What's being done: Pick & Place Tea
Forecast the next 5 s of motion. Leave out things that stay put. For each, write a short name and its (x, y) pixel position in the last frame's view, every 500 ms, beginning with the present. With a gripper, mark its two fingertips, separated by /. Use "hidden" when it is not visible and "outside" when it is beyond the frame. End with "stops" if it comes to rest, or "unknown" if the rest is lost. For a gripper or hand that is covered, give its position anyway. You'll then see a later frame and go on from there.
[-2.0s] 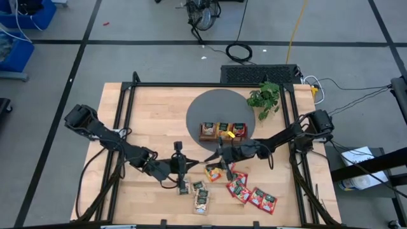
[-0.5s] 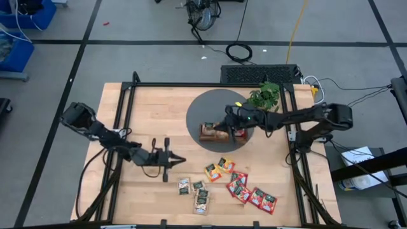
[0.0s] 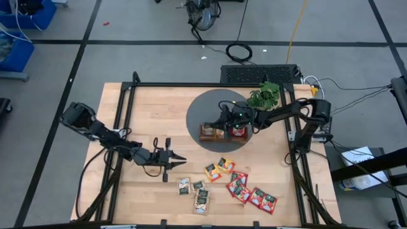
robot's left gripper: (187, 161)/(187, 163) (187, 161)/(187, 163) (187, 161)/(187, 163) (187, 161)/(187, 163) (191, 162)/(191, 163) (216, 182)/(216, 184) (228, 188)/(228, 190) (228, 182)/(229, 190) stops
robot's right gripper: (209, 124)/(209, 124) (209, 126)/(209, 126) (210, 123)/(210, 120) (228, 134)/(228, 132) (253, 173)/(253, 173) (254, 171)/(254, 171) (252, 181)/(252, 181) (245, 197)/(245, 197) (232, 191)/(232, 191) (235, 191)/(235, 191) (237, 189)/(237, 189)

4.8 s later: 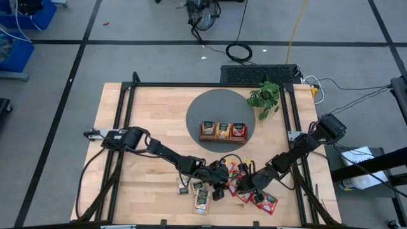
red tea packet: (235, 186) (235, 186) (235, 186) (234, 186) (233, 186) (235, 188) (237, 178) (238, 174) (238, 173) stops
robot's left gripper: (228, 182)/(229, 188) (230, 183)/(231, 190) (229, 183)/(230, 190) (227, 183)/(228, 189) (229, 185)/(229, 186) (231, 187)/(231, 187) (232, 176)/(232, 177) (232, 173)/(232, 173) (232, 172)/(232, 173) (231, 173)/(231, 177) (216, 176)/(216, 184)
robot's right gripper: (236, 190)/(236, 190) (237, 189)/(237, 189) (235, 186)/(235, 186) (233, 184)/(233, 184) (232, 185)/(232, 185) (238, 188)/(237, 187) (247, 183)/(245, 176) (242, 174)/(241, 164) (240, 170)/(240, 168) stops

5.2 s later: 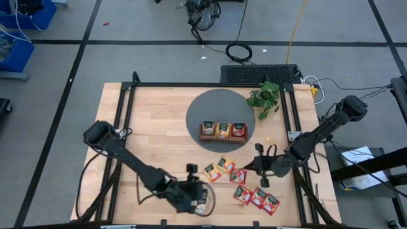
red tea packet: (240, 169) (239, 145) (226, 136) (218, 132) (222, 132) (227, 133) (228, 133) (231, 133) (237, 132) stops
robot's left gripper: (208, 183)/(208, 188) (203, 181)/(203, 182) (205, 175)/(205, 177) (204, 177)/(204, 179) (204, 177)/(204, 179) (205, 177)/(205, 179) (205, 177)/(205, 179) (204, 177)/(204, 179) (203, 174)/(204, 176) (200, 170)/(201, 171) (202, 165)/(203, 166)
robot's right gripper: (244, 168)/(244, 168) (247, 142)/(247, 142) (242, 133)/(242, 133) (243, 128)/(243, 128) (241, 128)/(241, 128) (239, 128)/(239, 128) (240, 129)/(240, 129) (241, 127)/(241, 126) (248, 118)/(249, 113) (235, 142)/(235, 142) (228, 166)/(228, 166)

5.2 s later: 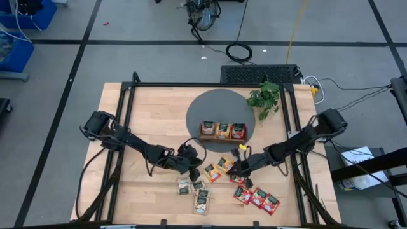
yellow tea packet: (212, 172) (212, 172) (213, 169) (214, 167) (214, 166) (215, 164) (217, 163) (219, 164) (219, 165) (218, 169) (219, 177)
robot's left gripper: (202, 161)/(203, 163) (201, 166)/(202, 167) (204, 165)/(204, 167) (204, 161)/(206, 166) (204, 162)/(207, 167) (207, 161)/(209, 166) (211, 156)/(213, 162) (216, 160)/(218, 166) (216, 161)/(217, 167) (212, 162)/(214, 169) (209, 162)/(211, 168)
robot's right gripper: (225, 173)/(225, 173) (214, 180)/(214, 180) (215, 174)/(215, 174) (217, 179)/(217, 179) (216, 173)/(216, 173) (216, 172)/(216, 172) (217, 172)/(217, 172) (219, 176)/(219, 176) (220, 161)/(220, 161) (216, 165)/(216, 165) (217, 178)/(217, 178)

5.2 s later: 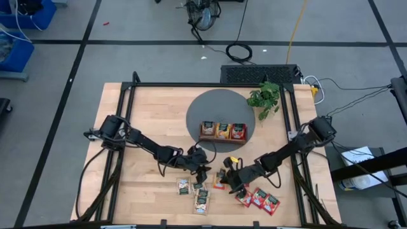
yellow tea packet: (219, 181) (219, 181) (217, 182) (217, 182) (217, 182) (216, 182) (220, 179) (225, 174) (226, 173) (226, 173) (226, 167)
robot's left gripper: (209, 162)/(211, 168) (210, 163)/(212, 170) (210, 167)/(212, 174) (208, 171)/(210, 177) (214, 176)/(216, 182) (215, 177)/(215, 178) (219, 175)/(219, 176) (221, 174)/(221, 174) (222, 173)/(222, 174) (222, 171)/(222, 176) (209, 171)/(209, 178)
robot's right gripper: (219, 182)/(219, 182) (223, 188)/(223, 188) (223, 184)/(223, 184) (223, 183)/(223, 183) (223, 183)/(223, 183) (222, 181)/(222, 181) (222, 180)/(222, 179) (224, 180)/(222, 172) (221, 175)/(221, 171) (220, 173)/(220, 173) (222, 163)/(222, 163)

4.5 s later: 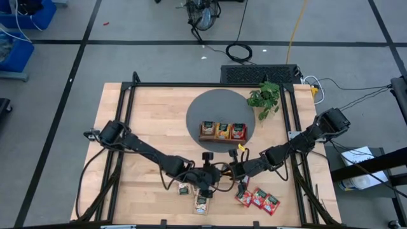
yellow tea packet: (226, 173) (226, 167) (224, 138) (223, 133) stops
robot's left gripper: (222, 171)/(222, 176) (209, 171)/(209, 178) (199, 171)/(200, 176) (204, 174)/(204, 174) stops
robot's right gripper: (220, 173)/(220, 173) (222, 163)/(222, 163) (226, 138)/(226, 138) (222, 133)/(222, 133) (222, 128)/(222, 128) (223, 129)/(223, 129) (224, 130)/(224, 130) (224, 131)/(224, 129) (225, 129)/(225, 122) (239, 152)/(236, 143) (241, 164)/(237, 155)

